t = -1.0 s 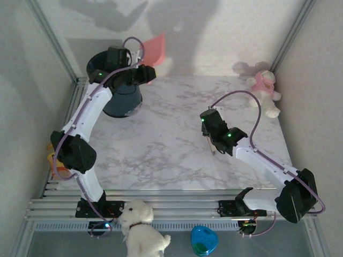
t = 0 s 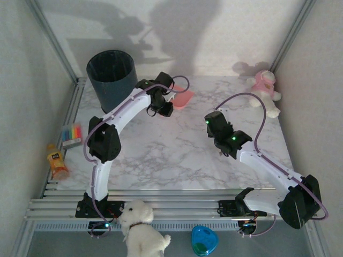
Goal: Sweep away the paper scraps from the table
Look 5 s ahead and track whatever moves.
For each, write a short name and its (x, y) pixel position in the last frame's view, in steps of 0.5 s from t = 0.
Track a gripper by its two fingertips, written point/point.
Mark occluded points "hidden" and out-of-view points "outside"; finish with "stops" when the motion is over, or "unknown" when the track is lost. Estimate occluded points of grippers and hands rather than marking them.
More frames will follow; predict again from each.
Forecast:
pink dustpan: (179, 99) (180, 109) (180, 117) (181, 120) (180, 120) (179, 120) stops
brush with grey bristles: (218, 135) (218, 135) (219, 135) (219, 135) (219, 135) (219, 134) (215, 129) (205, 121) (198, 119) (191, 117) (187, 116)
robot's left gripper: (165, 112)/(169, 113) (166, 120)/(170, 122) (167, 127)/(171, 129) (167, 131)/(170, 133) (166, 131)/(170, 133) (164, 126)/(169, 130) (160, 123)/(165, 126) (149, 119)/(156, 121) (142, 118)/(150, 119) (141, 119)/(148, 120) (140, 121)/(147, 122)
robot's right gripper: (216, 123)/(221, 124) (217, 123)/(222, 123) (218, 123)/(222, 123) (219, 123)/(223, 123) (219, 124)/(224, 124) (219, 124)/(223, 124) (213, 114)/(217, 114) (202, 109)/(206, 107) (191, 103)/(195, 101) (183, 104)/(187, 102) (176, 108)/(179, 106)

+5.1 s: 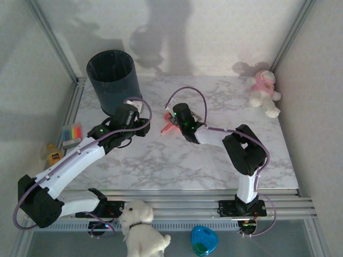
robot's left gripper: (140, 121)/(147, 122) (138, 121)/(146, 122) (138, 121)/(146, 122) (137, 122)/(145, 123) (128, 119)/(138, 119) (116, 118)/(135, 116) (103, 120)/(123, 116) (92, 123)/(111, 117) (93, 124)/(112, 120) (93, 123)/(112, 120) (96, 124)/(114, 122)
robot's right gripper: (175, 109)/(179, 106) (171, 115)/(177, 111) (173, 123)/(180, 117) (173, 124)/(180, 118) (181, 121)/(190, 116) (191, 123)/(207, 116) (216, 120)/(235, 119) (228, 123)/(248, 126) (231, 127)/(250, 132) (229, 124)/(247, 128) (228, 125)/(245, 128)

